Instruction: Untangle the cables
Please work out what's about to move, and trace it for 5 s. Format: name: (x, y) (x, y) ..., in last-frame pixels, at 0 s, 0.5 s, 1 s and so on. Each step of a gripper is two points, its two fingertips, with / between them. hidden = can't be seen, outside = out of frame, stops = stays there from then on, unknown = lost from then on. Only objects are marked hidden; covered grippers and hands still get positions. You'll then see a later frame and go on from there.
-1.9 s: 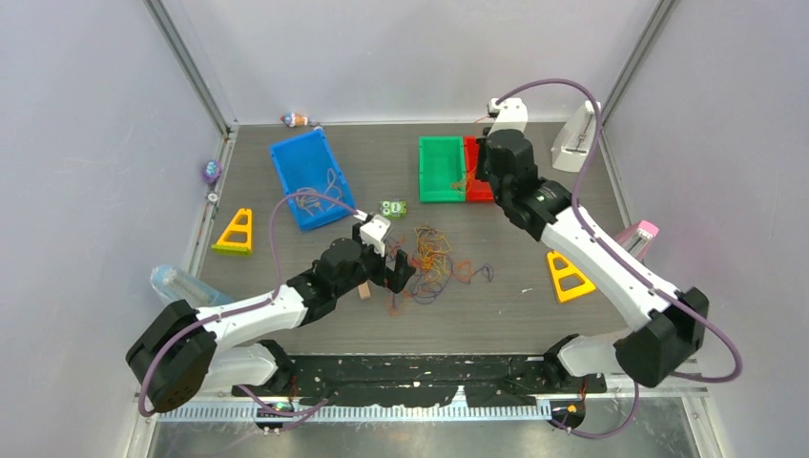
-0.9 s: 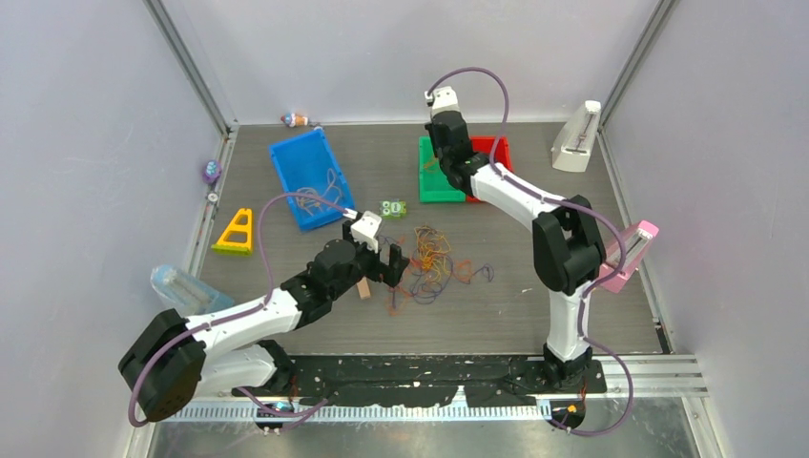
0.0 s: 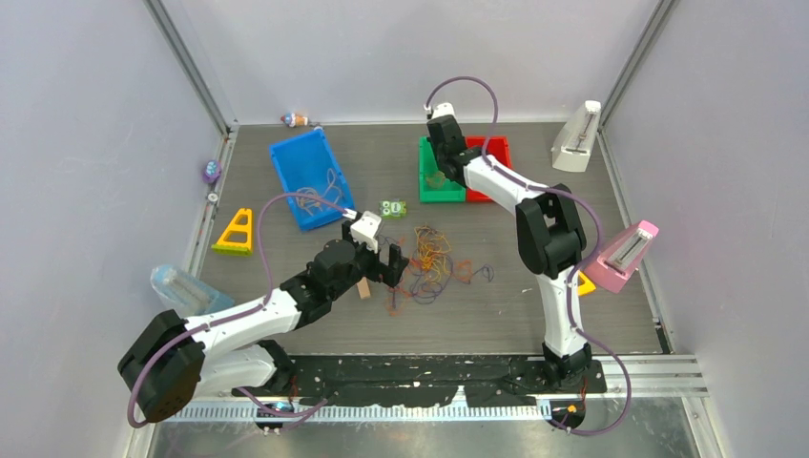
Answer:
long orange cable: (445, 276) (445, 276) (445, 276) (445, 276) (445, 276) (445, 276) (445, 276) (445, 276) (445, 276) (450, 213) (481, 183)
purple cable: (427, 278) (427, 278) (427, 278) (427, 278) (427, 278) (427, 278) (427, 278) (427, 278) (427, 278) (438, 278) (444, 283)
red-orange cable: (417, 263) (417, 263) (417, 263) (417, 263) (417, 263) (417, 263) (417, 263) (417, 263) (417, 263) (421, 259) (434, 256)
robot's left gripper: (377, 242)/(408, 258) (377, 242)/(408, 258) (375, 241)/(407, 257) (378, 244)/(408, 261) (385, 255)/(414, 274) (392, 271)/(417, 292) (396, 267)/(422, 285) (391, 268)/(414, 284) (384, 263)/(407, 279) (387, 263)/(409, 280) (409, 269)/(429, 287)
robot's right gripper: (449, 156)/(450, 156) (445, 182)/(451, 180) (443, 174)/(458, 170) (445, 177)/(475, 170) (472, 252)/(508, 248) (483, 278)/(520, 278) (464, 266)/(495, 265) (454, 263)/(471, 256) (462, 265)/(463, 264) (465, 189)/(466, 188) (489, 161)/(490, 161)

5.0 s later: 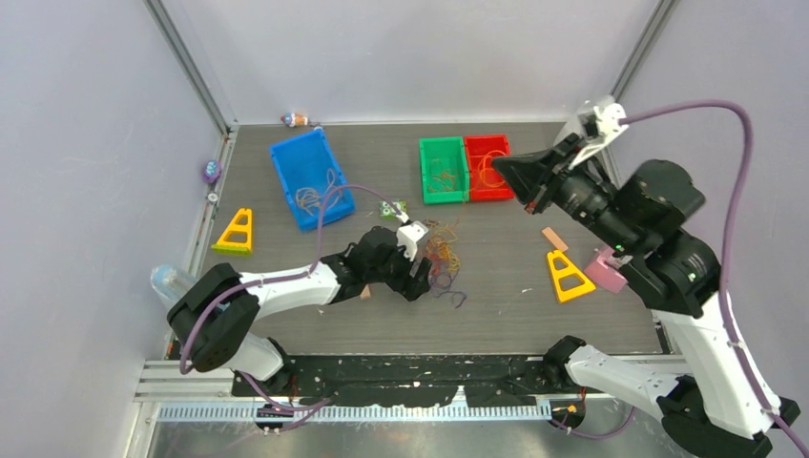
long orange cable: (484, 181) (498, 177) (496, 177) (565, 180) (562, 222) (521, 232) (483, 242) (462, 246) stops
yellow cable: (442, 248) (461, 257) (471, 262) (431, 261) (415, 258) stops
purple cable: (445, 283) (464, 285) (471, 293) (407, 287) (370, 287) stops
red-orange cable: (435, 256) (455, 259) (464, 264) (411, 261) (391, 256) stops
robot's left gripper: (409, 269)/(429, 287) (406, 255)/(429, 275) (459, 248)/(479, 273) (409, 266)/(418, 271) (375, 252)/(385, 256) (379, 260)/(388, 264) stops
robot's right gripper: (494, 159)/(495, 158) (514, 130)/(516, 129) (507, 133)/(508, 132) (590, 96)/(591, 96) (530, 144)/(532, 144) (512, 167)/(514, 167) (507, 207)/(509, 207) (464, 241)/(468, 240) (441, 249)/(473, 239) (449, 254)/(480, 241) (454, 248)/(484, 239)

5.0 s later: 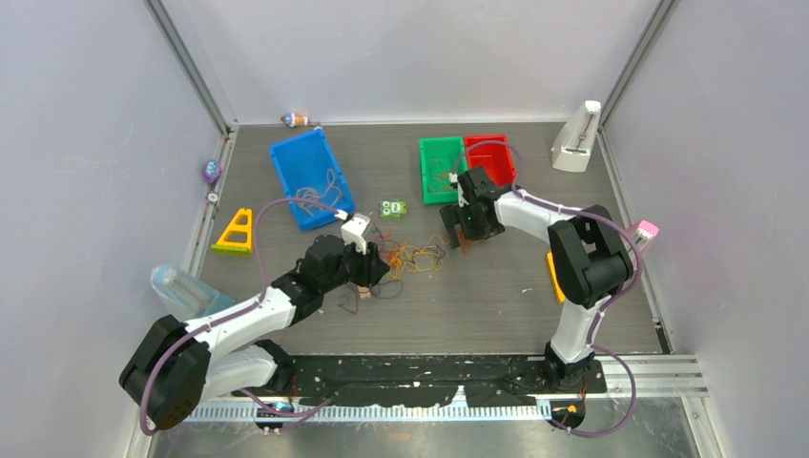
long orange cable: (466, 243) (469, 233) (467, 204) (457, 181) (447, 180) (447, 179) (451, 177) (464, 168) (467, 166) (458, 173) (449, 180)
yellow cable: (415, 258) (415, 256) (416, 250) (414, 246) (412, 243) (414, 243) (418, 242) (420, 241) (418, 240) (414, 240) (409, 239)
robot's left gripper: (379, 261)/(389, 266) (379, 261)/(389, 266) (379, 261)/(389, 266) (379, 261)/(389, 266) (380, 261)/(390, 266) (378, 262)/(389, 267) (373, 257)/(393, 267) (379, 235)/(408, 254) (439, 206)/(460, 229) (437, 206)/(438, 207) (407, 227)/(408, 228)
robot's right gripper: (453, 247)/(483, 237) (468, 235)/(469, 235) (470, 203)/(471, 203) (460, 175)/(461, 175) (439, 167)/(440, 167) (455, 151)/(456, 151) (460, 173)/(461, 173) (464, 163)/(465, 163) (461, 165)/(462, 165) (466, 170)/(468, 170) (460, 203)/(461, 203)

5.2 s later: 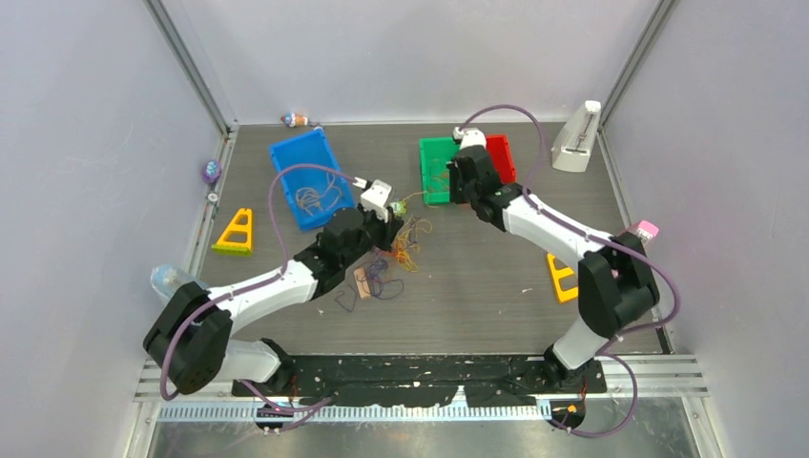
yellow cable: (407, 239) (405, 233) (403, 233) (402, 237) (402, 238) (403, 240) (420, 253) (436, 279) (431, 291) (425, 287) (425, 287)
purple cable: (373, 282) (373, 280) (373, 280) (373, 280) (373, 280) (373, 280) (377, 269) (380, 261) (376, 271) (373, 278) (374, 278)
robot's left gripper: (401, 219)/(402, 219) (404, 180)/(405, 180) (392, 194)/(392, 194) (380, 218)/(381, 218) (379, 220)/(380, 221) (386, 222)/(387, 222) (421, 248)/(422, 249) (457, 297)/(467, 323) (384, 249)/(412, 266) (368, 268)/(394, 279) (359, 264)/(385, 271)
robot's right gripper: (453, 187)/(454, 187) (434, 149)/(435, 149) (432, 167)/(433, 166) (440, 190)/(445, 190) (431, 184)/(454, 181) (435, 184)/(469, 176) (449, 210)/(484, 198) (469, 251)/(504, 243) (451, 279)/(482, 268) (441, 282)/(460, 274) (435, 274)/(446, 269)

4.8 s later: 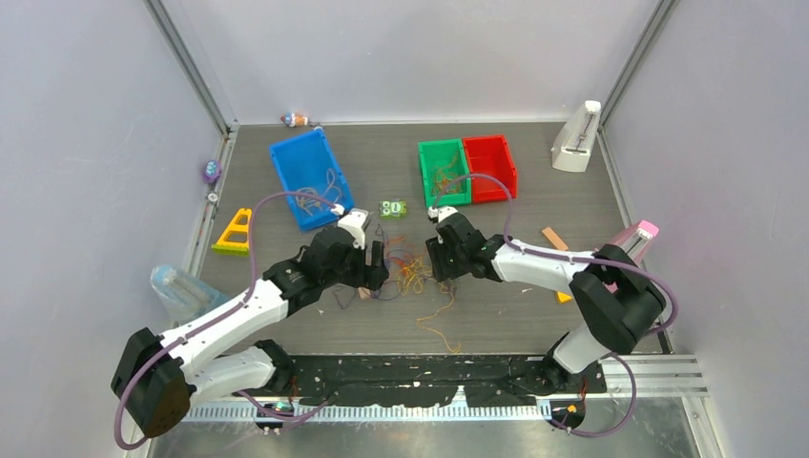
yellow cable: (425, 287) (425, 287) (443, 276) (461, 277) (464, 278) (466, 274) (468, 269) (470, 263) (464, 259) (451, 251) (435, 254)
purple cable: (373, 278) (375, 278) (388, 275) (400, 279) (401, 283) (399, 279) (398, 274) (397, 270) (371, 266) (347, 268) (326, 266)
red-orange cable: (402, 257) (402, 257) (413, 259) (424, 263) (426, 263) (421, 260) (416, 257) (411, 253) (381, 252) (357, 255) (333, 259)
robot's left gripper: (361, 265)/(388, 273) (357, 268)/(382, 273) (358, 265)/(386, 268) (365, 264)/(397, 266) (391, 262)/(419, 266) (398, 264)/(415, 266) (408, 263)/(408, 263) (391, 256)/(392, 257) (351, 256)/(351, 256) (330, 257)/(331, 257) (297, 260)/(298, 260)
robot's right gripper: (435, 273)/(449, 267) (444, 268)/(445, 267) (455, 240)/(456, 240) (473, 244)/(474, 244) (453, 252)/(472, 246) (439, 253)/(459, 250) (446, 264)/(449, 264) (489, 240)/(490, 240) (556, 240)/(558, 240) (587, 248)/(588, 249) (623, 255)/(624, 256)

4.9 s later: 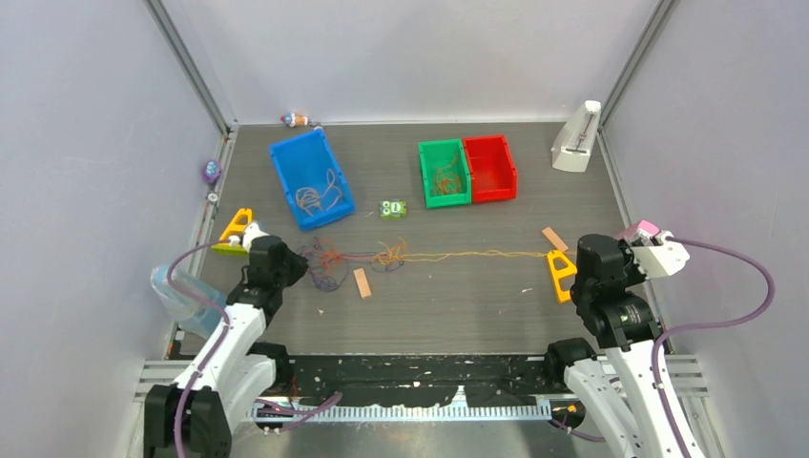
yellow cable: (436, 254) (427, 254) (419, 255) (415, 257) (412, 257) (448, 247) (419, 247) (415, 244) (420, 240) stops
purple cable: (326, 266) (325, 266) (325, 266) (325, 266) (321, 264) (318, 260) (314, 268) (325, 269) (339, 268) (353, 267) (353, 267)
red-orange cable: (334, 258) (330, 263) (327, 267) (327, 267) (322, 266) (327, 255) (317, 263) (329, 264) (348, 264) (365, 264) (365, 264)
robot's left gripper: (303, 260)/(304, 259) (295, 260)/(295, 259) (307, 259)/(307, 258) (306, 258)/(307, 257) (300, 255)/(301, 255) (285, 258)/(286, 258) (278, 262)/(279, 261) (311, 256)/(312, 255) (334, 255)/(335, 255) stops
robot's right gripper: (621, 253)/(622, 254) (599, 242)/(600, 243) (497, 240)/(531, 248) (425, 262)/(456, 251) (449, 261)/(450, 260) (580, 230)/(581, 231) (590, 237)/(599, 246) (531, 229)/(565, 243) (553, 245)/(586, 265) (552, 248)/(571, 259) (553, 252)/(565, 258)

